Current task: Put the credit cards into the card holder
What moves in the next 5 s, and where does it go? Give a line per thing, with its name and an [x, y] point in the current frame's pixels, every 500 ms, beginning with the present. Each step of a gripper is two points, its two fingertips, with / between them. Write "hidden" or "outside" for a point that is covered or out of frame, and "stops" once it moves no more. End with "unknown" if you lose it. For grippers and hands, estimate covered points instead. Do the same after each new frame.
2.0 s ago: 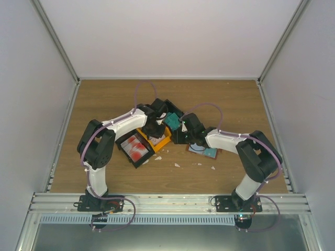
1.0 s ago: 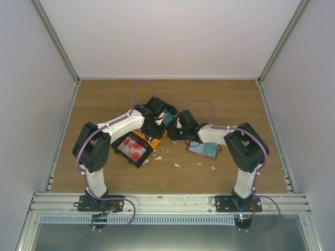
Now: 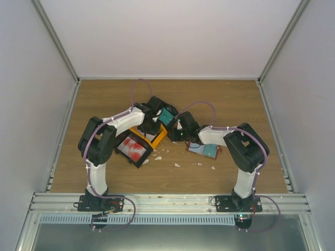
white card with black stripe: [149, 134] [149, 134] [149, 134] [148, 134] [148, 134] [148, 134] [148, 134] [148, 134] [148, 134] [149, 133] [147, 125]
robot's left gripper: [149, 131]/[154, 132] [150, 131]/[154, 132] [153, 131]/[157, 132] [155, 136]/[159, 136] [154, 136]/[159, 136] [155, 137]/[159, 137] [155, 136]/[162, 137] [155, 137]/[162, 138] [155, 137]/[160, 138] [153, 134]/[154, 134] [145, 125]/[146, 125]
robot's right gripper: [168, 135]/[173, 135] [167, 135]/[173, 135] [167, 135]/[173, 135] [167, 135]/[173, 135] [167, 135]/[173, 135] [167, 135]/[173, 135] [166, 135]/[172, 135] [166, 135]/[172, 135] [166, 135]/[172, 135] [166, 135]/[172, 135] [162, 126]/[171, 126]

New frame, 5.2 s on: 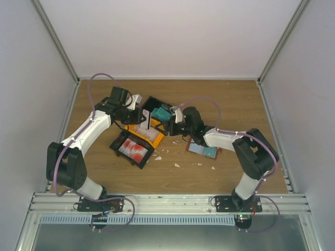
white card with black stripe: [146, 119] [150, 121] [150, 117] [151, 117] [151, 118] [150, 124] [146, 127] [140, 122] [140, 116] [155, 113] [165, 117]
robot's left gripper: [145, 119]/[146, 119] [147, 120]/[148, 120] [140, 120]/[142, 119] [141, 124]/[143, 122] [144, 127]/[145, 125] [144, 130]/[144, 129] [140, 135]/[140, 135] [136, 132]/[136, 132] [134, 121]/[134, 121] [152, 120]/[152, 120] [157, 125]/[157, 125]
robot's right gripper: [156, 127]/[164, 126] [150, 123]/[152, 123] [152, 119]/[152, 119] [153, 119]/[153, 119] [153, 120]/[153, 121] [152, 124]/[152, 124] [148, 129]/[149, 130] [150, 129]/[155, 132] [153, 123]/[161, 125] [164, 116]/[169, 117] [168, 118]/[168, 118]

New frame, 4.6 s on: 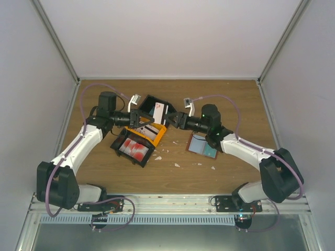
white card with black stripe: [160, 113] [167, 118] [206, 138] [210, 147] [207, 147] [206, 145] [204, 145] [202, 145] [200, 144] [198, 142] [197, 142]
robot's left gripper: [153, 120]/[154, 120] [157, 127]/[159, 126] [173, 138]/[180, 139] [186, 140]/[190, 141] [186, 141]/[190, 142] [186, 141]/[189, 142] [186, 141]/[188, 142] [186, 141]/[188, 142] [186, 141]/[188, 142] [187, 142]/[189, 143] [187, 144]/[189, 144]
robot's right gripper: [164, 116]/[168, 117] [170, 118]/[170, 118] [208, 137]/[208, 137] [212, 147]/[213, 147] [209, 145]/[209, 145] [209, 145]/[209, 145] [207, 145]/[207, 145] [204, 144]/[204, 144] [199, 141]/[200, 143] [201, 139]/[206, 143] [201, 141]/[204, 143]

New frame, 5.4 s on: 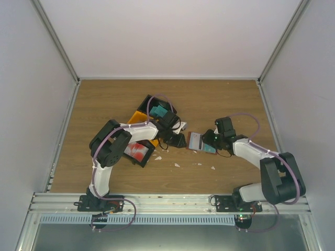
white card with black stripe: [196, 141] [195, 141] [195, 141] [195, 141] [195, 141] [195, 141] [193, 140] [185, 139] [185, 139] [194, 140] hidden
brown card holder with clear sleeves: [202, 143] [202, 143] [201, 142] [201, 142] [201, 142] [201, 142] [197, 142] [190, 140] [187, 139] stops
robot's left gripper: [183, 145]/[187, 146] [189, 143]/[192, 143] [189, 144]/[193, 145] [189, 143]/[194, 144] [190, 144]/[193, 144] [194, 146]/[197, 146] [192, 144]/[193, 144] [181, 144]/[185, 145] [185, 143]/[193, 143] [192, 141]/[200, 141] [173, 116]/[186, 119]
robot's right gripper: [202, 137]/[207, 140] [201, 145]/[204, 146] [203, 145]/[203, 145] [202, 144]/[202, 144] [202, 144]/[202, 144] [201, 144]/[202, 144] [204, 137]/[207, 138] [206, 136]/[210, 138] [208, 137]/[211, 138] [215, 134]/[218, 135] [203, 129]/[208, 130]

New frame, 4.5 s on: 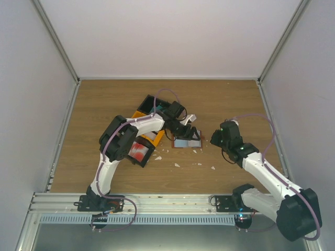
black and orange card bins: [145, 131] [145, 131] [145, 131] [147, 124] [149, 120] [147, 120] stops
red and white card: [135, 150] [135, 150] [135, 151] [138, 144] [141, 139] [139, 139] stops
robot's left gripper: [191, 139]/[200, 139] [166, 117]/[180, 120] [137, 145]/[142, 144] [140, 138]/[149, 138] [138, 137]/[148, 137] [141, 138]/[146, 137] [147, 139]/[151, 139] [144, 141]/[151, 140] [145, 143]/[150, 142] stops
robot's right gripper: [214, 134]/[218, 135] [197, 129]/[204, 130] [157, 144]/[165, 141] [152, 140]/[159, 137] [153, 137]/[160, 134] [153, 138]/[160, 135] [151, 138]/[157, 135] [153, 140]/[160, 138] [158, 141]/[164, 140] stops

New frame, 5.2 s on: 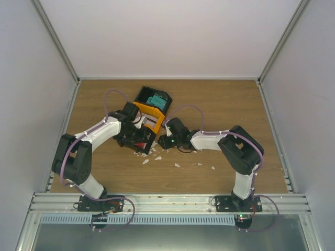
red and white card: [138, 140] [143, 139] [155, 119] [174, 118] [183, 121] [192, 128] [197, 133] [193, 136] [189, 138] [186, 138] [183, 139]
robot's left gripper: [146, 142]/[148, 142] [142, 137]/[143, 137] [152, 119]/[152, 119] [175, 116]/[175, 116] [175, 120]/[176, 120] [168, 121]/[176, 122] [172, 134]/[182, 135] [173, 140]/[178, 141] [172, 140]/[176, 141] stops
robot's right gripper: [158, 142]/[164, 140] [159, 135]/[166, 134] [175, 122]/[184, 122] [183, 120]/[186, 119] [185, 122]/[185, 122] [195, 124]/[195, 124] [201, 137]/[201, 137] [196, 140]/[196, 140] [194, 139]/[194, 139] [193, 140]/[193, 140] [187, 141]/[187, 141]

